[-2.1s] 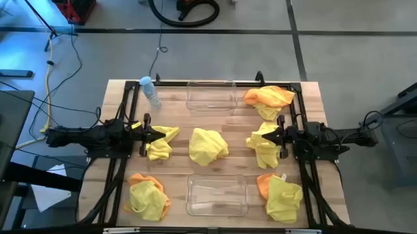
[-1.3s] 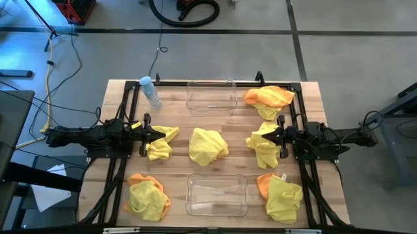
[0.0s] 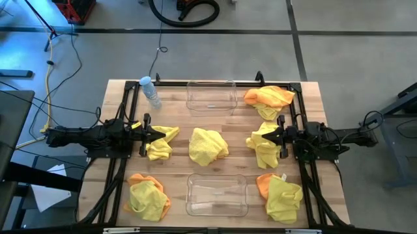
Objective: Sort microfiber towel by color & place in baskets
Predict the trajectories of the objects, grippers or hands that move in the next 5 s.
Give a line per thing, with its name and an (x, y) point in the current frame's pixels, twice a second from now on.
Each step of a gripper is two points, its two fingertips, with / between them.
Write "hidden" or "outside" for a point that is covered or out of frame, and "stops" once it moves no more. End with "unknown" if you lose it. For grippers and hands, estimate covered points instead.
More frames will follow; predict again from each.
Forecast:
yellow microfiber towel: (263, 142) (263, 142) (263, 142) (263, 142) (263, 142) (263, 142) (263, 142) (264, 142) (262, 135) (234, 150) (210, 169)
robot's right gripper: (261, 136)/(261, 136) (261, 136)/(261, 136) (266, 125)/(266, 125) (263, 99)/(263, 99) (271, 110)/(271, 110) (271, 127)/(271, 126) (268, 140)/(276, 134) (267, 144)/(272, 139) (272, 132)/(272, 131) (245, 139)/(245, 139) (221, 180)/(221, 180)

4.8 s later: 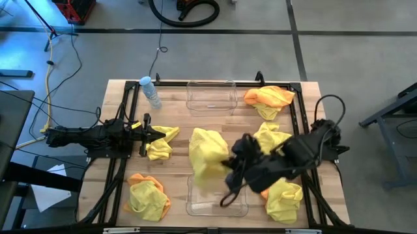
yellow microfiber towel: (209, 166) (211, 177) (213, 188) (214, 196) (216, 197) stops
robot's left gripper: (166, 136)/(166, 136) (166, 136)/(166, 136) (166, 136)/(166, 136) (166, 136)/(166, 136) (166, 135)/(166, 135) (166, 137)/(166, 137) (168, 141)/(168, 141) (164, 140)/(164, 140) (153, 138)/(158, 141) (143, 140)/(148, 144) (152, 138)/(152, 138)
robot's right gripper: (221, 164)/(221, 164) (229, 189)/(229, 189) (221, 194)/(221, 194) (219, 196)/(219, 195) (216, 204)/(222, 198) (225, 195)/(233, 187) (245, 180)/(252, 172) (266, 158)/(272, 151) (271, 151)/(275, 145) (270, 149)/(275, 144) (274, 145)/(280, 140)

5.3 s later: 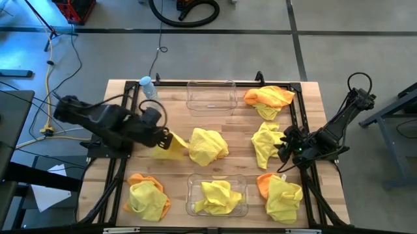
yellow microfiber towel: (167, 145) (200, 161) (220, 182) (230, 196) (233, 198) (231, 196) stops
robot's left gripper: (167, 133)/(167, 133) (196, 143)/(196, 143) (213, 171)/(213, 171) (241, 191)/(241, 191) (234, 184)/(234, 184) (234, 188)/(234, 188) (234, 193)/(234, 193) (233, 197)/(234, 198) (233, 195)/(236, 202) (225, 180)/(227, 187) (201, 156)/(202, 163)
robot's right gripper: (274, 145)/(280, 139) (275, 146)/(280, 139) (275, 146)/(280, 139) (275, 147)/(280, 140) (275, 149)/(280, 142) (275, 149)/(280, 142) (275, 149)/(280, 143) (275, 150)/(280, 143) (275, 150)/(279, 143) (267, 148)/(272, 142) (261, 142)/(268, 138)

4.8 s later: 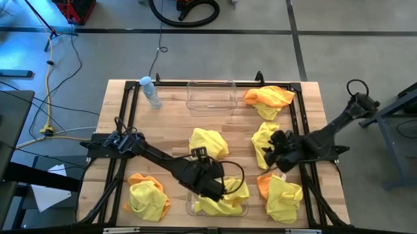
yellow microfiber towel: (269, 143) (269, 143) (269, 144) (258, 149) (238, 158) (223, 195) (204, 200) (198, 194) (201, 194) stops
robot's left gripper: (208, 162)/(210, 169) (185, 148)/(186, 155) (165, 140)/(166, 146) (159, 141)/(158, 147) stops
robot's right gripper: (262, 147)/(268, 141) (260, 142)/(268, 140) (258, 147)/(265, 147) (255, 149)/(255, 149) (241, 168)/(241, 168) (229, 217)/(229, 217) (200, 197)/(200, 197) (201, 196)/(201, 196) (202, 198)/(204, 195) (205, 200)/(208, 193) (196, 197)/(199, 193)

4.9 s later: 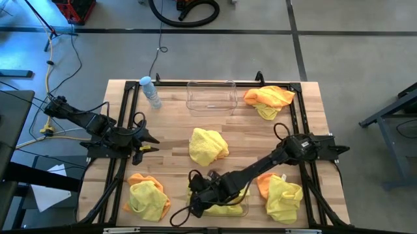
robot's left gripper: (159, 143)/(159, 149) (159, 143)/(159, 149) (159, 143)/(159, 149) (159, 143)/(159, 149) (159, 143)/(159, 149) (162, 145)/(162, 151) (176, 148)/(178, 154) (168, 155)/(172, 159) (147, 184)/(153, 186) (144, 194)/(149, 196) (147, 197)/(148, 197)
robot's right gripper: (194, 196)/(197, 191) (199, 196)/(200, 195) (201, 193)/(201, 193) (200, 194)/(202, 192) (198, 192)/(203, 187) (220, 182)/(225, 177) (238, 174)/(241, 169) (263, 164)/(267, 160) (268, 160)/(271, 157) stops

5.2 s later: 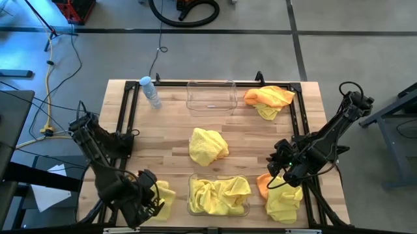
pale yellow microfiber towel: (157, 200) (195, 185) (208, 187) (217, 190) (215, 190) stops
robot's left gripper: (153, 194)/(153, 194) (190, 180)/(190, 180) (220, 192)/(220, 192) (211, 190)/(211, 190) (210, 191)/(210, 192) (213, 187)/(211, 193) (223, 192)/(220, 198) (222, 192)/(219, 197) (223, 182)/(221, 188) (181, 174)/(184, 180) (147, 185)/(152, 188)

